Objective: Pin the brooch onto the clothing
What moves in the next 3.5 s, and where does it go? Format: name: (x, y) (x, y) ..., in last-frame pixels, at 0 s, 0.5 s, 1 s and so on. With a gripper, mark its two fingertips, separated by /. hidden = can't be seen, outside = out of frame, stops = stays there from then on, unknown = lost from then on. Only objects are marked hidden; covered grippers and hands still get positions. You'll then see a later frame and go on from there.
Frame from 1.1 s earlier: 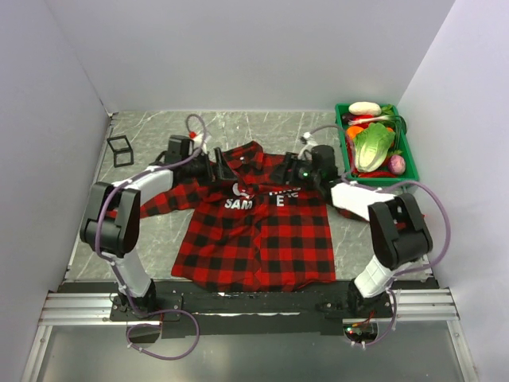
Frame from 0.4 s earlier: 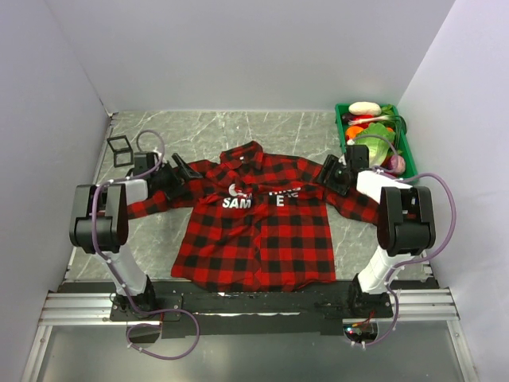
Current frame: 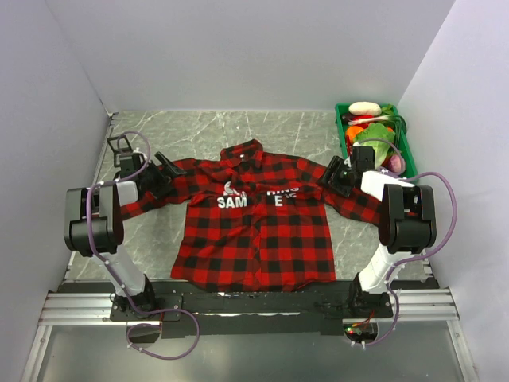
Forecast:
small round brooch: (231, 187) (226, 189) (226, 189) (227, 186) (230, 175) stops
robot's left gripper: (171, 188)/(184, 173) (156, 186)/(173, 172) (216, 148)/(235, 141) (226, 156)/(243, 147) (227, 143)/(241, 134) (226, 139)/(240, 133) (192, 114)/(212, 109) (165, 137)/(188, 130)
robot's right gripper: (318, 182)/(330, 190) (317, 181)/(330, 187) (274, 162)/(287, 165) (264, 160)/(276, 167) (272, 149)/(282, 159) (274, 143)/(284, 152) (309, 126)/(325, 131) (336, 155)/(354, 160)

